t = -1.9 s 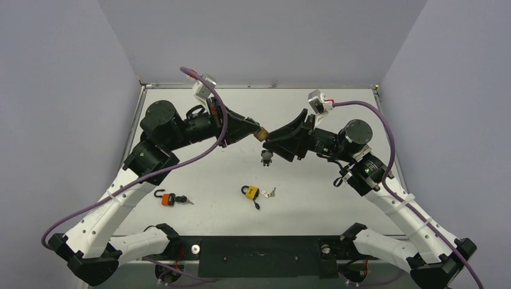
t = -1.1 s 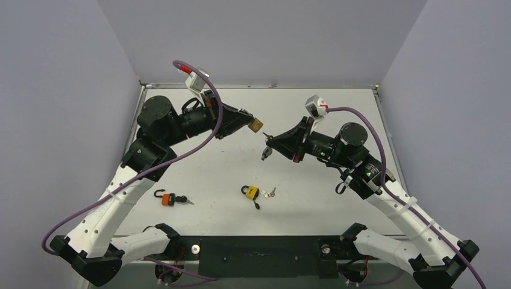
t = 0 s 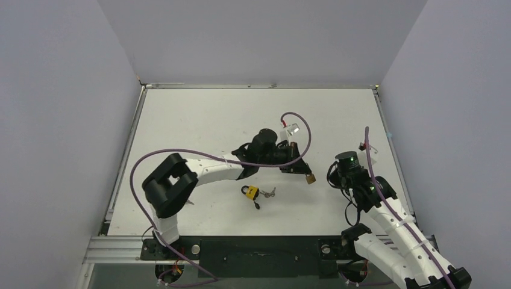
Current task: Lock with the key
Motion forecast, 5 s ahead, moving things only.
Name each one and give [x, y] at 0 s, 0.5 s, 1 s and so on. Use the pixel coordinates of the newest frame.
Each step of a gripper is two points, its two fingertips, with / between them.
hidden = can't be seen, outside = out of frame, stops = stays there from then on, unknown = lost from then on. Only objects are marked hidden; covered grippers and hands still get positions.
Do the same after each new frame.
brass padlock: [309, 175] [322, 197] stops
robot's left gripper: [310, 172]/[312, 172] [327, 199]/[328, 199] [325, 200]/[330, 199] [315, 189]/[325, 190] [305, 177]/[317, 179] [287, 152]/[299, 153] [262, 141]/[274, 141] [199, 146]/[212, 139] [164, 185]/[173, 172] [162, 205]/[169, 190] [164, 206]/[169, 191]
robot's right gripper: [332, 174]/[334, 175] [344, 188]/[346, 190] [341, 191]/[342, 193] [335, 193]/[336, 194] [333, 194]/[336, 198] [326, 185]/[341, 201] [327, 169]/[344, 185] [304, 160]/[326, 169] [297, 160]/[318, 166] stops

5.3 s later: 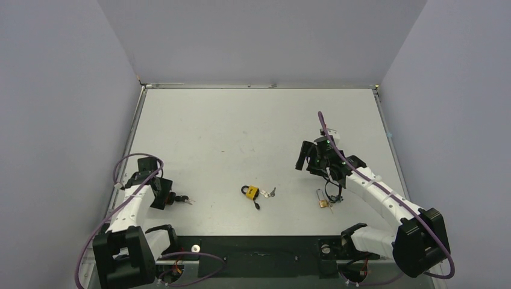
orange padlock: [167, 197] [171, 191] [182, 165] [216, 146] [239, 138] [255, 133] [261, 134] [265, 131] [275, 128] [288, 126] [272, 137]
black-headed keys: [184, 199] [186, 195] [196, 172] [225, 160] [247, 153] [264, 148] [268, 150] [271, 148] [281, 147] [301, 144] [290, 156]
robot's left gripper: [164, 204]/[168, 191] [168, 195]/[171, 185] [178, 165]/[184, 156] [214, 147]/[222, 140] [240, 142]/[246, 134] [253, 138]/[258, 129] [260, 137]/[264, 128] [263, 135]/[267, 127] [258, 130]/[263, 126] [244, 116]/[250, 122] [243, 122]/[244, 134]
robot's right gripper: [298, 165]/[318, 170] [296, 164]/[317, 169] [284, 156]/[304, 158] [263, 143]/[281, 140] [253, 141]/[268, 137] [255, 140]/[266, 138] [258, 136]/[265, 136] [262, 134]/[268, 134] [286, 129]/[291, 129] [287, 134]/[291, 133] [276, 143]/[276, 140]

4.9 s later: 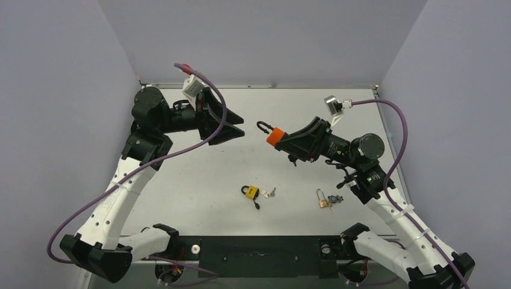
orange padlock: [274, 136] [260, 144] [257, 142] [259, 142] [262, 141] [263, 141] [262, 140] stops
black-headed keys: [291, 155] [280, 162] [278, 158] [278, 157] [281, 157] [282, 156] [281, 155] [279, 153] [280, 153] [279, 154] [277, 155]
robot's left gripper: [243, 120]/[245, 131] [243, 126]/[242, 137] [245, 127]/[244, 134] [246, 129]/[245, 133] [249, 132]/[249, 133] [255, 131]/[256, 132] [251, 132]/[252, 134] [251, 133]/[252, 135] [255, 132]/[255, 134] stops
robot's right gripper: [276, 142]/[276, 140] [264, 152]/[264, 148] [262, 149]/[262, 146] [262, 148]/[263, 145] [265, 148]/[266, 144] [267, 148]/[269, 144] [264, 146]/[265, 143] [261, 145]/[262, 141] stops

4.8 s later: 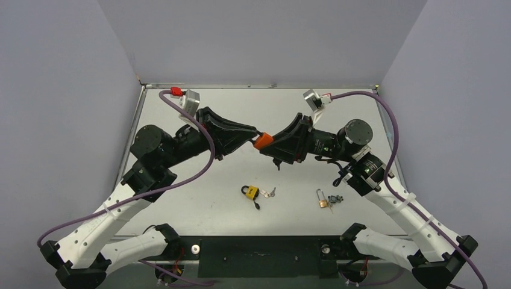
orange padlock: [260, 140] [259, 134] [259, 129] [257, 124] [263, 132] [274, 158] [266, 164] [261, 176] [261, 174] [263, 164] [270, 143]
black-headed keys: [276, 157] [277, 152] [278, 147] [276, 141] [280, 141] [283, 148] [278, 156] [276, 172] [277, 172] [282, 166] [291, 148]
robot's left gripper: [260, 132]/[260, 133] [258, 127]/[259, 129] [259, 123]/[259, 124] [256, 118]/[257, 120] [270, 134]/[270, 136] [266, 163]/[267, 163] [257, 167]/[257, 169] [255, 185]/[255, 186] [255, 182]/[255, 184] [252, 167]/[253, 171] [246, 148]/[248, 155]
robot's right gripper: [259, 147]/[259, 143] [259, 141]/[260, 137] [259, 136]/[259, 132] [257, 131]/[257, 126] [258, 110]/[259, 106] [257, 100]/[258, 98] [281, 121]/[288, 107] [264, 166]/[267, 145] [263, 171]/[265, 156] [268, 157]/[269, 152] [276, 135]/[278, 132]

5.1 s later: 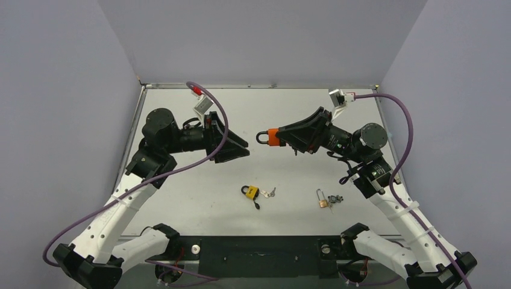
orange padlock: [272, 137] [269, 137] [267, 134] [265, 134] [263, 135] [256, 132] [257, 135] [257, 135] [256, 136] [245, 135] [218, 131]
black-headed keys: [294, 144] [288, 144] [285, 141] [284, 140] [282, 142] [275, 139] [278, 141] [277, 143] [274, 146] [275, 143] [282, 129]
robot's left gripper: [247, 144]/[249, 150] [253, 127]/[254, 132] [255, 127]/[255, 130] [258, 131]/[258, 131] [255, 132]/[256, 133] [248, 129]/[248, 130] [248, 132]/[248, 132] [248, 131]/[248, 132] [247, 131]/[247, 132] [240, 128]/[240, 128] [212, 130]/[214, 129]
robot's right gripper: [277, 132]/[278, 129] [273, 131]/[275, 128] [271, 129]/[273, 126] [270, 128]/[272, 125] [269, 131]/[271, 127] [282, 131]/[288, 120] [275, 135]/[278, 127] [274, 136]/[274, 131] [273, 135]/[273, 134] [281, 134]/[281, 133] [282, 123]/[283, 122]

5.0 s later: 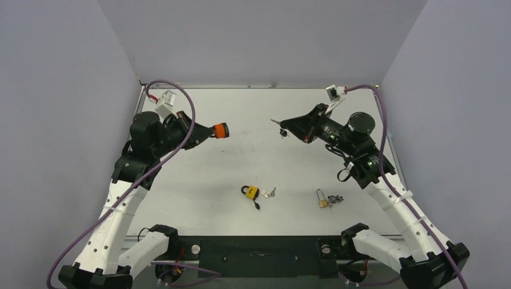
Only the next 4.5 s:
orange padlock: [218, 131] [176, 181] [177, 194] stops
black-headed keys: [282, 129] [246, 143] [210, 169] [196, 183] [193, 188] stops
robot's left gripper: [211, 131]/[213, 130] [168, 181]/[170, 179] [172, 194]/[174, 192] [173, 193]/[176, 189] [168, 185]/[177, 175] [167, 168]/[178, 157] [189, 141]/[202, 134] [226, 127]/[242, 126] [226, 121]/[243, 122] [224, 120]/[241, 121]
robot's right gripper: [282, 122]/[283, 122] [244, 136]/[246, 136] [207, 166]/[208, 166] [193, 178]/[194, 178] [187, 181]/[188, 181] [183, 186]/[194, 183] [209, 154]/[225, 152] [261, 123]/[279, 125] [283, 118]/[303, 121] [280, 119]/[300, 122]

